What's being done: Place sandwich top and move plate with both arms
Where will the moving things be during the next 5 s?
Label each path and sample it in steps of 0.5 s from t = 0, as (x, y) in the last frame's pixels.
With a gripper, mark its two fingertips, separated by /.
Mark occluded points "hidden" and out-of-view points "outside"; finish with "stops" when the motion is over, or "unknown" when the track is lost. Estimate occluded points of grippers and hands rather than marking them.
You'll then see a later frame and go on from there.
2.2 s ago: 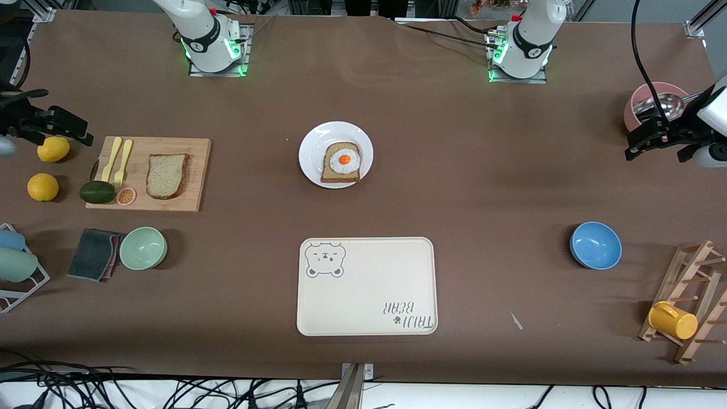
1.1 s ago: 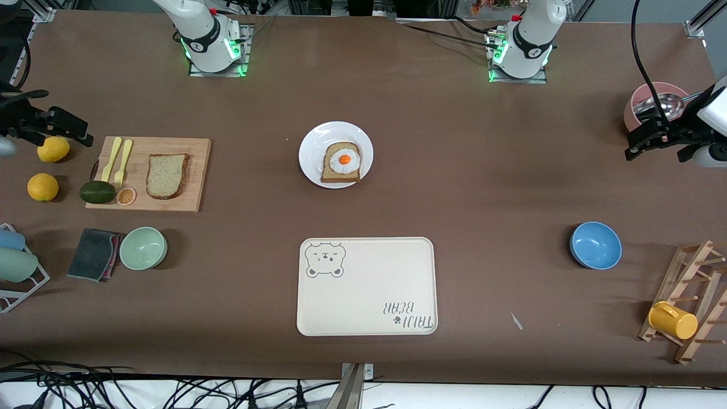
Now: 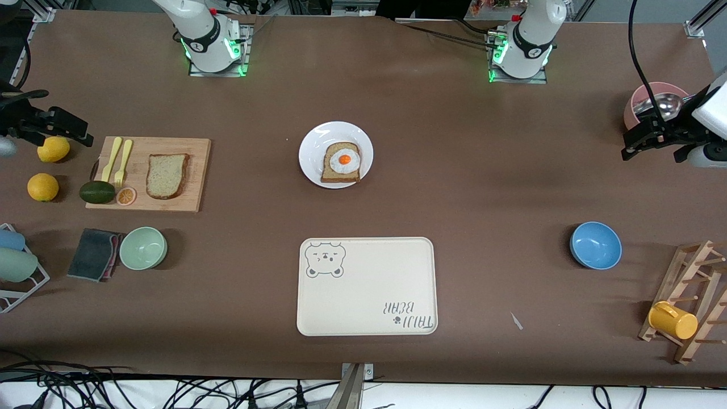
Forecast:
robot's left gripper: (625, 155)/(673, 157) (624, 156)/(673, 158) (624, 156)/(673, 158) (624, 156)/(673, 158) (623, 157)/(672, 159) (623, 157)/(672, 159) (616, 156)/(664, 159) (612, 156)/(660, 159) stops
robot's right gripper: (45, 142)/(89, 142) (45, 142)/(89, 142) (44, 142)/(89, 143) (57, 152)/(99, 153) (85, 169)/(124, 173) (131, 179)/(165, 188) (156, 180)/(179, 188) (168, 183)/(185, 190) (175, 186)/(178, 187) (174, 187)/(175, 187) (170, 180)/(172, 181)

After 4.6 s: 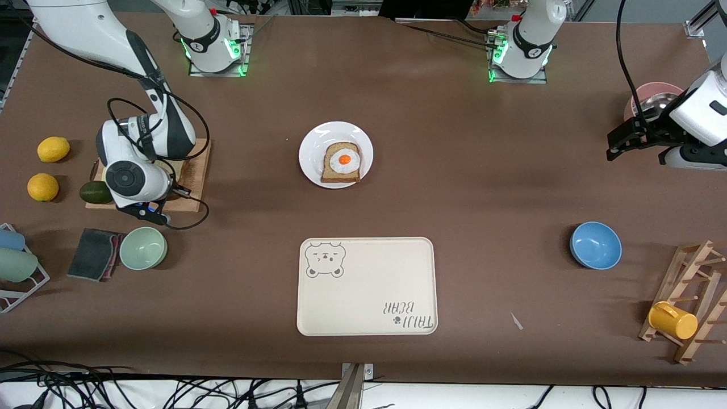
plain bread slice: (167, 175) hidden (252, 142) hidden hidden hidden hidden (333, 153) stops
robot's left gripper: (610, 156)/(658, 159) (606, 156)/(654, 159) (604, 156)/(652, 159) (603, 156)/(651, 159) (601, 158)/(648, 160) (601, 161)/(648, 163) (602, 164)/(648, 165) (592, 168)/(637, 170) (565, 174)/(602, 176) (532, 187)/(554, 186) (513, 190)/(532, 192)
robot's right gripper: (172, 187)/(173, 187) (177, 177)/(178, 177) (237, 161)/(238, 161) (302, 152)/(303, 152) (336, 158)/(337, 159) (341, 159)/(342, 160) (337, 161)/(350, 167) (311, 172)/(343, 183) (249, 194)/(286, 199) (151, 211)/(192, 211) (82, 191)/(127, 190)

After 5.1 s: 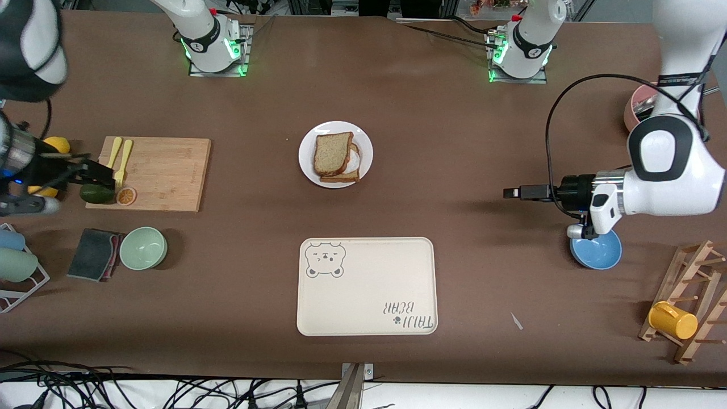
robot's left gripper: (504, 193)/(520, 195) (480, 189)/(487, 195) (439, 180)/(448, 185) (404, 174)/(414, 181) (389, 173)/(401, 180) (370, 164)/(383, 171) (362, 154)/(375, 161) (361, 153)/(374, 158) (358, 150)/(368, 154) (356, 148)/(363, 151) (356, 151)/(361, 153)
robot's right gripper: (68, 186)/(112, 185) (18, 142)/(66, 143) (30, 137)/(76, 138) (33, 137)/(79, 138) stops

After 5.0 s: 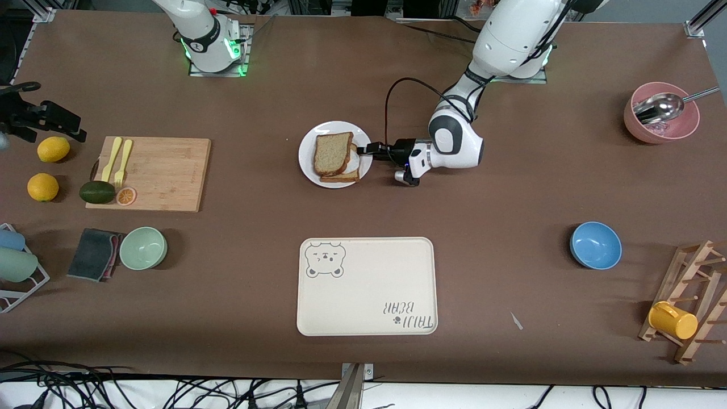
plain bread slice: (333, 153) (331, 154) (332, 165) (333, 177) (336, 190) (350, 222) (364, 251) (369, 275) (371, 285) (374, 291) (377, 294)
white round plate: (336, 155) (333, 155) (334, 165) (335, 176) (338, 189) (353, 220) (367, 249) (373, 271) (374, 280) (376, 287) (379, 289)
toast with fried egg: (342, 162) (339, 164) (340, 174) (342, 185) (346, 198) (361, 230) (377, 259) (384, 281) (385, 291) (388, 297) (390, 299)
robot's left gripper: (356, 151)/(361, 153) (358, 152)/(360, 154) (358, 154)/(359, 154) (357, 162)/(358, 162) (365, 185)/(365, 185) (381, 212)/(381, 213) (394, 239)/(395, 239) (400, 260)/(401, 260) (399, 269)/(400, 269) (402, 274)/(403, 274) (403, 277)/(406, 276)

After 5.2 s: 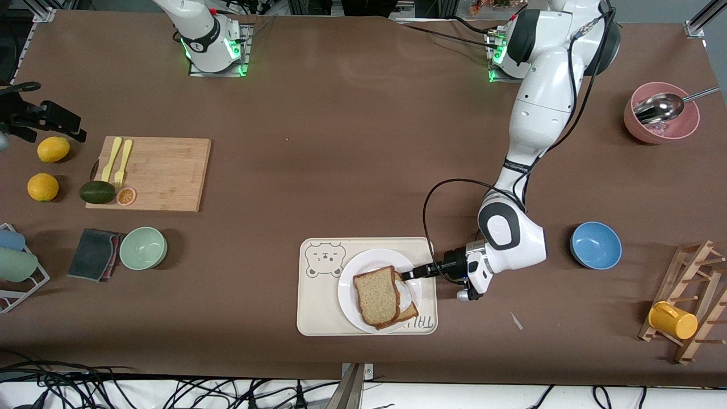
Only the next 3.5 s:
robot's left gripper: (402, 277)/(407, 276) (403, 275)/(414, 276) (408, 266)/(426, 269) (426, 240)/(448, 248) (491, 226)/(517, 236) (585, 208)/(618, 216) (633, 172)/(678, 179) (648, 143)/(694, 145)

